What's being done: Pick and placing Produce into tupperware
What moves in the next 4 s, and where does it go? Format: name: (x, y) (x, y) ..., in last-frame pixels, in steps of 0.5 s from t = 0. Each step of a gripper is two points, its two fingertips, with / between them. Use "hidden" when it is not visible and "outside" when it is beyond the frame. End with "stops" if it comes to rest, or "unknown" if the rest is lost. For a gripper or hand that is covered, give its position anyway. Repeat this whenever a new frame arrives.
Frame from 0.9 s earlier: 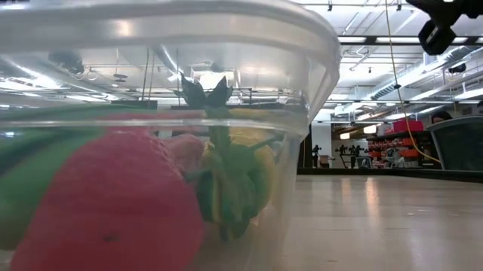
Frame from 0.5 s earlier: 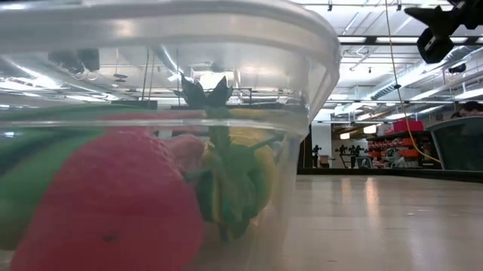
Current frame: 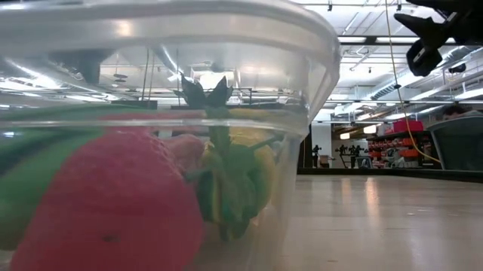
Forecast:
robot's left gripper: (133, 38)/(130, 29) (134, 52)/(132, 44) (134, 57)/(132, 49) stops
robot's right gripper: outside/(397, 14) (401, 27)/(391, 44) (397, 53)/(388, 68) stops

